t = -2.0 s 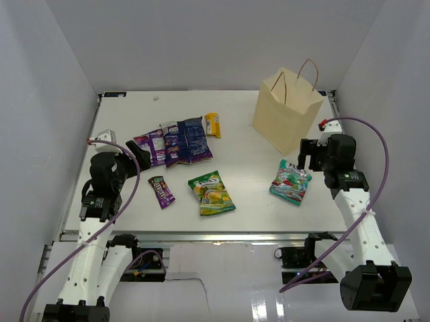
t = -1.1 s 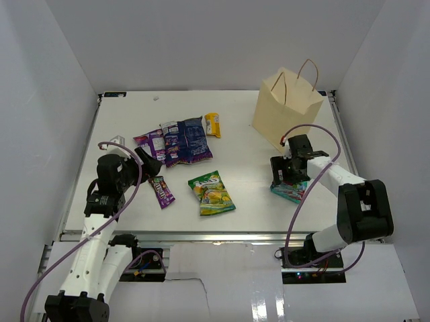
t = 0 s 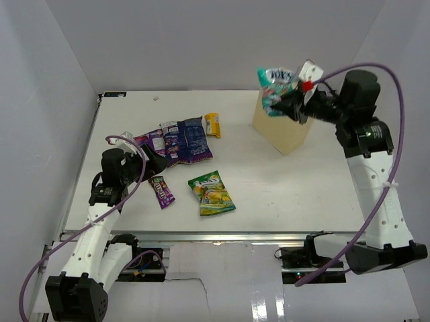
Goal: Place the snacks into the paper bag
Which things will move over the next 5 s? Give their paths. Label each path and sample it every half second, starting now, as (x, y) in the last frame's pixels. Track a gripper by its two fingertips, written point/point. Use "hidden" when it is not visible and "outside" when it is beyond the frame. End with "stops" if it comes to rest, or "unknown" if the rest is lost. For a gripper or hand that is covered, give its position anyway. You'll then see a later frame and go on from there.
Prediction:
teal candy bag: (277, 91) (302, 52) (283, 98) hidden hidden hidden hidden hidden hidden hidden hidden
large dark blue snack bag: (186, 142) (186, 142) (186, 142) (187, 142) (190, 142) (202, 154) (212, 167) (214, 167) (220, 166) (227, 127) (272, 60)
robot's left gripper: (153, 167)/(169, 160) (155, 169)/(170, 161) (157, 161)/(172, 149) (160, 140)/(178, 133) (176, 140)/(177, 139) (193, 151)/(193, 151) (207, 156)/(207, 156) (210, 153)/(210, 153) (208, 146)/(213, 138) (174, 125)/(185, 119) (168, 151)/(180, 144)
robot's right gripper: (272, 102)/(274, 98) (299, 59)/(302, 57) (287, 92)/(300, 84) (289, 108)/(306, 92) (280, 130)/(291, 115) (232, 156)/(246, 147) (195, 177)/(210, 161) (202, 168)/(215, 160) (220, 162)/(221, 161) (226, 115)/(226, 114) (278, 38)/(280, 37)

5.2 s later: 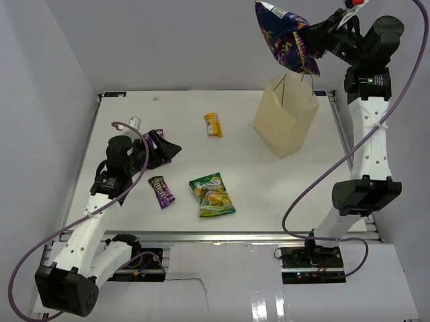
large dark blue snack bag: (287, 38) (290, 61) (295, 68) (300, 62) (302, 56) (299, 69) (298, 79) (296, 91) (291, 106) (287, 114) (287, 114)
robot's left gripper: (168, 153)/(180, 147) (168, 159)/(180, 152) (168, 161)/(181, 154) (168, 161)/(181, 154) (168, 162)/(181, 156) (168, 163)/(181, 157) (168, 163)/(180, 157) (168, 163)/(181, 157) (169, 165)/(182, 158) (148, 177)/(163, 164) (146, 196)/(160, 182)
robot's right gripper: (294, 31)/(295, 30) (296, 54)/(298, 54) (301, 60)/(302, 60) (306, 58)/(308, 58) (310, 45)/(312, 45) (305, 63)/(306, 63) (306, 65)/(307, 66) (302, 80)/(303, 80) (297, 71)/(311, 72) (221, 156)/(224, 135) (206, 201)/(219, 185)

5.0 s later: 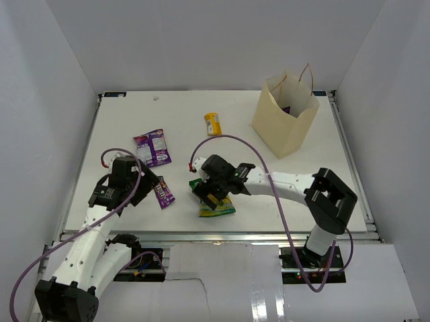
green and yellow candy bag: (212, 195) (210, 193) (221, 176) (252, 117) (296, 70) (301, 87) (292, 112) stops
purple M&M's packet: (161, 192) (161, 192) (161, 192) (161, 192) (161, 192) (161, 192) (161, 192) (162, 187) (187, 182) (219, 181) (227, 167)
robot's left gripper: (146, 193)/(160, 179) (150, 202)/(164, 188) (156, 203)/(170, 190) (158, 203)/(171, 191) (158, 204)/(172, 192) (157, 205)/(171, 193) (154, 208)/(168, 195) (162, 190)/(163, 189) (190, 182)/(190, 182) (221, 181)/(221, 181) (220, 182)/(225, 181)
robot's right gripper: (208, 203)/(221, 186) (209, 194)/(213, 190) (221, 183)/(221, 182) (245, 111)/(246, 110) (299, 64)/(301, 64) (303, 83)/(304, 83) (290, 84)/(305, 80) (279, 124)/(289, 108) (237, 194)/(238, 180) (215, 174)/(224, 172) (218, 172)/(220, 171)

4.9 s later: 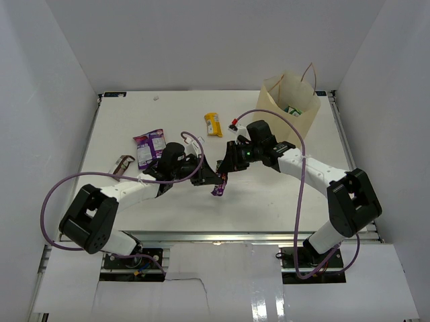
purple M&M's packet: (220, 179) (248, 125) (282, 85) (296, 99) (283, 104) (283, 104) hidden (279, 106) (279, 106) (279, 106) hidden
brown snack bar: (122, 168) (122, 168) hidden (122, 168) (122, 168) (124, 168) (152, 159) (193, 164) (207, 164) (217, 160) (262, 107)
robot's left gripper: (222, 182)/(223, 181) (208, 164)/(221, 165) (141, 161)/(164, 159) (113, 159)/(133, 157) (114, 161)/(127, 159) (127, 162)/(127, 162) (155, 151)/(155, 151) (196, 158)/(196, 158) (208, 156)/(208, 156) (204, 152)/(207, 141) (156, 136)/(173, 127)
robot's right gripper: (218, 171)/(220, 171) (235, 130)/(237, 128) (292, 64)/(295, 62) (295, 83)/(303, 80) (281, 101)/(301, 87) (272, 115)/(286, 99) (236, 167)/(237, 149) (204, 172)/(215, 162) (205, 166)/(210, 163) (214, 162)/(215, 162) (275, 86)/(275, 86)

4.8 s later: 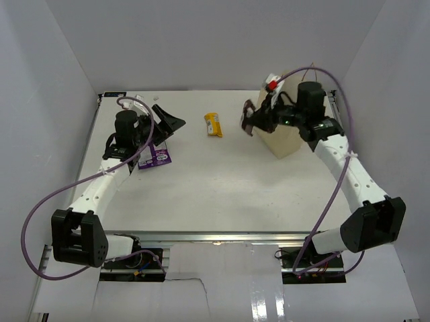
brown snack bar: (248, 117) (287, 89) hidden hidden hidden hidden hidden hidden hidden hidden hidden
purple candy bag: (153, 149) (153, 149) (153, 149) (158, 150) (172, 157) (192, 165) (198, 164) hidden (214, 158) (252, 105) (296, 66)
robot's left gripper: (173, 132)/(185, 122) (135, 148)/(155, 138) (134, 150)/(152, 143) (141, 152)/(150, 146) (163, 154)/(163, 153) (185, 158)/(185, 158) (194, 157)/(194, 157) (199, 152)/(199, 152) (195, 145)/(198, 137) (167, 123)/(181, 120) (162, 138)/(177, 133)
robot's right gripper: (246, 120)/(247, 119) (299, 73)/(300, 72) (285, 96)/(303, 86) (274, 126)/(285, 110) (252, 149)/(255, 138) (222, 169)/(231, 162) (203, 186)/(208, 164) (204, 167)/(207, 157) (212, 166)/(214, 160) (245, 114)/(247, 108) (302, 65)/(308, 61)

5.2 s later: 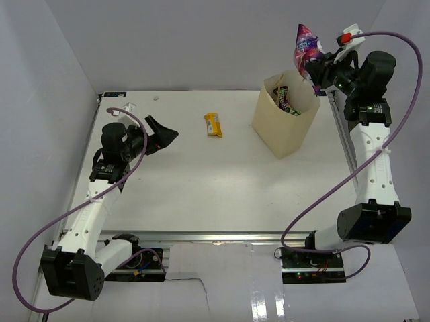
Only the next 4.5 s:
purple candy bag: (308, 58) (295, 86) (287, 98) stops
yellow snack bar: (213, 125) (213, 125) (213, 125) (213, 125) (214, 133) (227, 146) (237, 158) (259, 120) (297, 86) (298, 107)
robot's left gripper: (162, 139)/(176, 132) (168, 143)/(180, 133) (191, 131)/(204, 122) (206, 127)/(221, 125) (213, 137)/(215, 137) (229, 155)/(231, 155) (236, 163)/(238, 164) (221, 150)/(233, 156) (195, 153)/(214, 158) (183, 156)/(203, 158)
robot's right gripper: (306, 65)/(313, 62) (295, 87)/(301, 84) (294, 90)/(316, 76) (281, 149)/(295, 132) (265, 160)/(274, 147) (236, 156)/(247, 156) (237, 151)/(238, 152) (265, 98)/(268, 96) (305, 72)/(309, 71) (298, 93)/(322, 87)

